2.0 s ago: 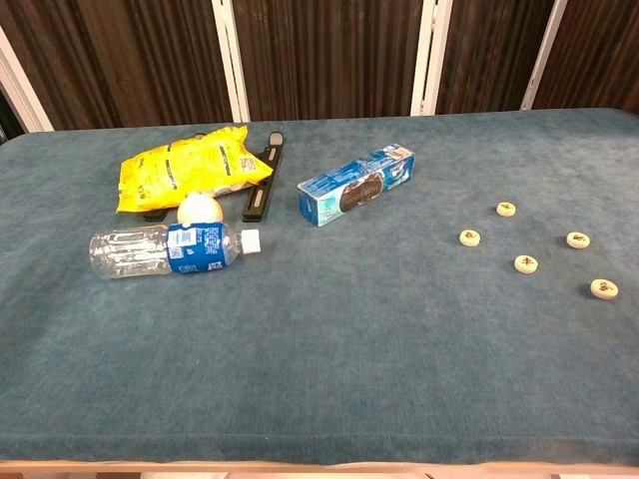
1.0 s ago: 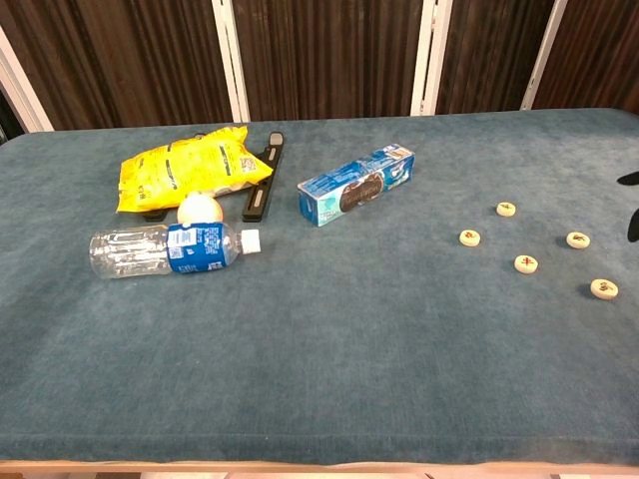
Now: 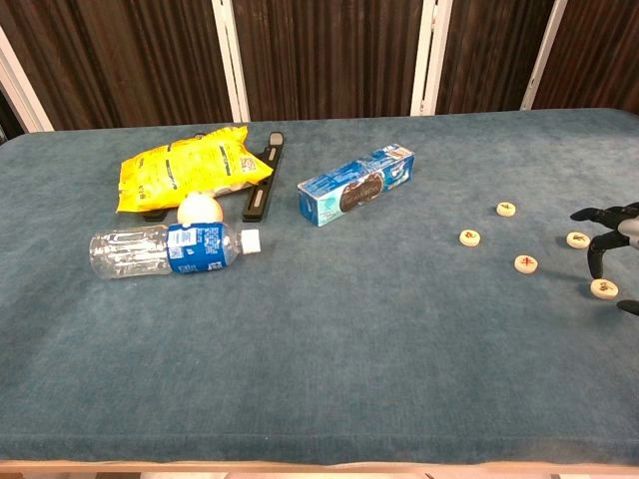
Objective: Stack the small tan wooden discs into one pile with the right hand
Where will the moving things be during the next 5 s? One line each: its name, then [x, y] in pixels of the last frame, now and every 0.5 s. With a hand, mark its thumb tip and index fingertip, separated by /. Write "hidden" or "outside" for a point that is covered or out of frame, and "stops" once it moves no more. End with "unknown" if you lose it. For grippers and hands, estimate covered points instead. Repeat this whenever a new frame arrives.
tan wooden disc with dark character: [604, 289] [603, 291] [576, 249] [542, 235] [531, 252] [530, 258] stops
right robot hand: [619, 304]/[597, 276] [610, 302]/[595, 283] [583, 260]/[570, 242] [548, 244]/[538, 226] [537, 261]/[526, 244] [538, 266]/[526, 248] [556, 252]/[534, 227] [586, 245]/[566, 222] [590, 248]/[573, 228] [585, 252]/[573, 236] [578, 242]/[566, 225]

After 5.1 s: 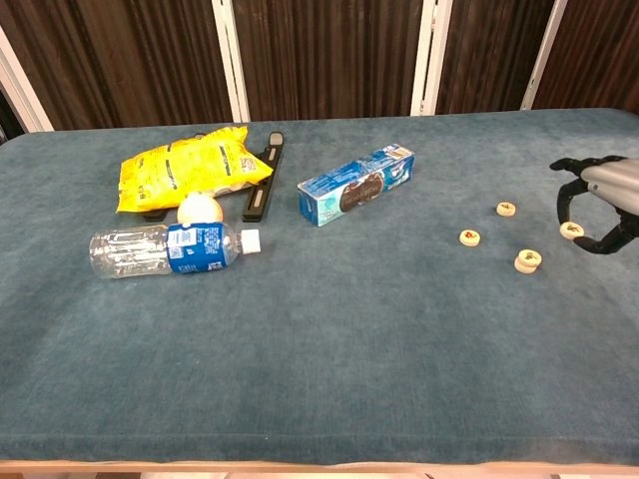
tan wooden disc with dark character: [572, 231] [539, 241] [538, 248] [537, 252] [536, 252] stops
right robot hand: [576, 239]/[564, 223] [544, 250]/[531, 233] [543, 258]/[529, 241] [545, 257]/[522, 232] [554, 253]/[523, 214] [563, 252]/[532, 209] [550, 256]/[521, 216] [550, 251]/[522, 210] [536, 240]/[509, 199] [494, 235]/[473, 204] [480, 242]/[467, 220]

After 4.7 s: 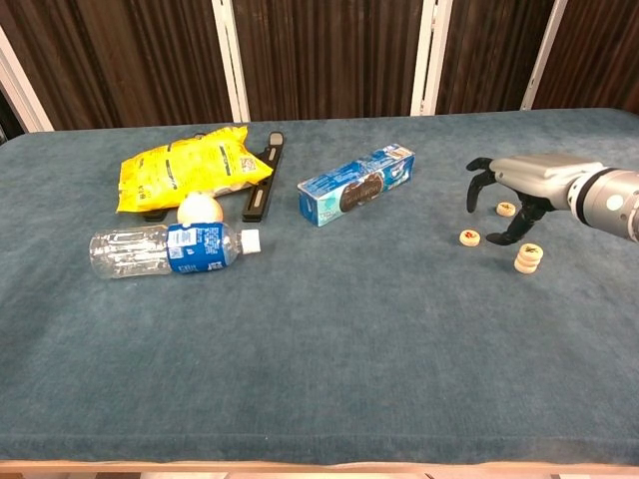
tan wooden disc with red character: [469, 237] [469, 237] [471, 240] [472, 231] [518, 234] [541, 239] [537, 243] [533, 247] stops
right robot hand: [488, 237]/[470, 211] [475, 245]/[465, 226] [472, 249]/[465, 233] [473, 239]/[466, 223] [520, 243]/[510, 226] [544, 248]/[532, 232] [540, 252]/[528, 236] [537, 256]/[519, 236] [563, 220]/[542, 195] [549, 191]/[535, 165] [527, 199]/[518, 177]

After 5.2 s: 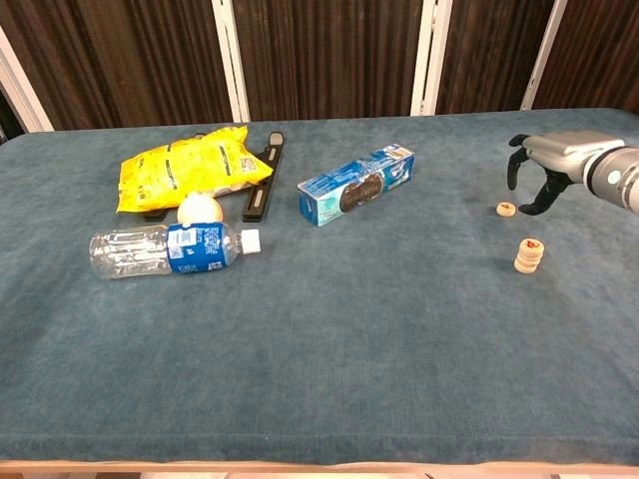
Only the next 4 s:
tan wooden disc with dark character: [506, 210] [507, 210] [504, 209] [495, 204] [535, 219] [546, 230] [539, 237] [537, 242] [535, 242]
right robot hand: [520, 209]/[512, 189] [508, 218]/[502, 202] [501, 217]/[497, 203] [492, 212]/[488, 198] [535, 229]/[524, 213] [547, 239]/[535, 224] [540, 245]/[528, 232] [538, 251]/[526, 237] [548, 237]/[521, 214]

